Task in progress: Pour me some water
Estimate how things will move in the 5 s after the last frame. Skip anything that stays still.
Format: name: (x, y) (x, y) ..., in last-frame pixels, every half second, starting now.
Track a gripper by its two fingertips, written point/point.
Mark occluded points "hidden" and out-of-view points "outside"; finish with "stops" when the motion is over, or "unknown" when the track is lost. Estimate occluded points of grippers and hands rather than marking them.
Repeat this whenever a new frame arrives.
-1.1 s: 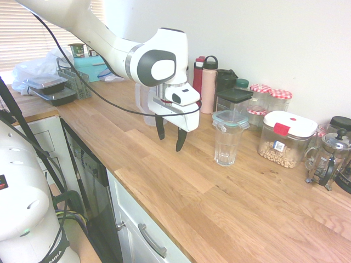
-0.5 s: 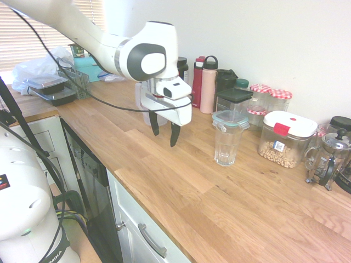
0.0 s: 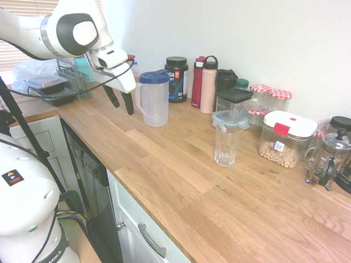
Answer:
clear pitcher with blue lid: (154, 98) (154, 98) (154, 98) (155, 98) (156, 98) (155, 100) (155, 101) (175, 112) (202, 125) (228, 137) (238, 133)
gripper: (132, 110)/(119, 104) (138, 94)/(126, 88) (143, 95)/(133, 90) (149, 95)/(143, 93) (145, 95)/(144, 95) (146, 93)/(145, 92) (142, 94)/(141, 93) (151, 108)/(149, 108) (185, 131)/(182, 131) (235, 122)/(232, 122) (245, 102)/(241, 103)

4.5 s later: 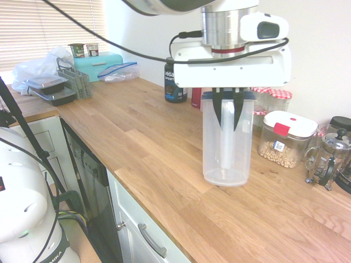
clear pitcher with blue lid: (228, 138) (237, 133) (242, 135) (240, 145) (239, 156) (218, 145) (191, 127) (164, 108) (147, 101) (151, 101) (154, 101)
gripper: (233, 123)/(230, 123) (245, 104)/(242, 105) (247, 108)/(243, 109) (247, 102)/(244, 102) (244, 130)/(240, 130) (234, 126)/(231, 125) (215, 140)/(212, 139) (160, 107)/(158, 106) (130, 98)/(129, 97) (141, 99)/(140, 98) (138, 95)/(137, 95)

